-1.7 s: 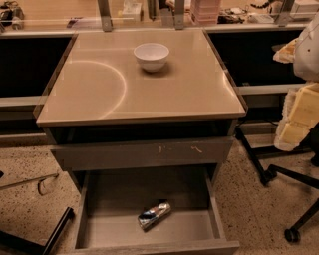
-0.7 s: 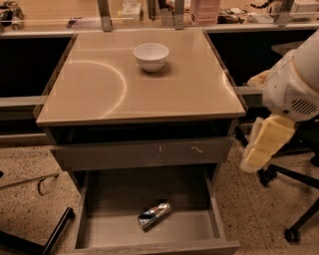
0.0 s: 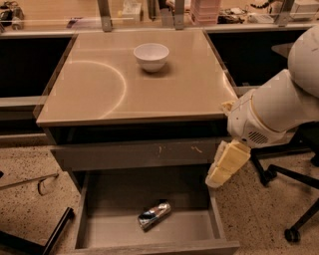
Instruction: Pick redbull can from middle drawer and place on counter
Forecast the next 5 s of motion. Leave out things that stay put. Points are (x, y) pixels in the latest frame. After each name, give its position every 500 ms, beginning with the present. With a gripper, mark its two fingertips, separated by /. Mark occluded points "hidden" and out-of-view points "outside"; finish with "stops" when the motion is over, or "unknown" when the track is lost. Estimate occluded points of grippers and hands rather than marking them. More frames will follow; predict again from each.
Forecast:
robot gripper with yellow fingers: (211, 185)/(222, 106) (188, 202)/(199, 127) (165, 219)/(176, 147) (161, 213)/(175, 143) (158, 214)/(171, 147) (157, 219)/(172, 155) (157, 223)/(172, 163) (155, 227)/(168, 171) (148, 229)/(155, 177) (143, 231)/(147, 182) (147, 233)/(152, 184)

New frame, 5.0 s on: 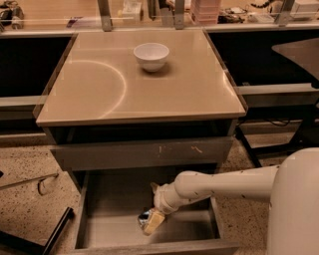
silver and blue Red Bull can: (155, 215) (155, 215) (155, 215) (155, 215) (155, 215) (153, 214) (153, 211) (157, 211) (161, 211) (161, 210) (159, 196)
robot gripper with yellow fingers: (147, 233)/(152, 184) (147, 233)/(152, 185) (148, 234)/(152, 188) (148, 234)/(151, 191) (148, 235)/(151, 195) (146, 226)/(149, 199) (147, 222)/(150, 200) (151, 222)/(153, 202) (155, 222)/(157, 201) (155, 221)/(157, 200) (152, 208)/(153, 185)

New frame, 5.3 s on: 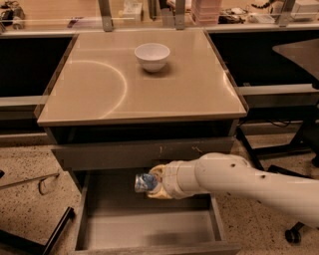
silver and blue Red Bull can: (156, 183) (150, 168) (152, 159) (153, 139) (153, 102) (144, 85) (137, 82) (135, 91) (135, 91) stops
robot gripper with yellow fingers: (149, 195)/(150, 172) (142, 181)/(143, 155) (144, 174)/(144, 146) (147, 154)/(146, 127) (148, 118)/(145, 90) (141, 100)/(137, 74) (135, 95)/(130, 71) (134, 103)/(129, 80) (134, 103)/(129, 80) (133, 102)/(129, 79) (133, 102)/(128, 78)

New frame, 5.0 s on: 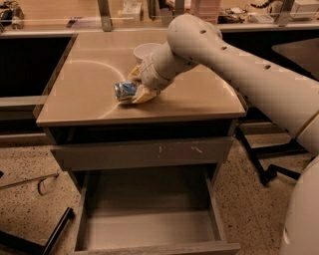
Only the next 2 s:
robot gripper with yellow fingers: (133, 102)/(128, 78) (133, 104)/(128, 71) (134, 107)/(127, 64) (139, 108)/(129, 55) (153, 107)/(137, 42)

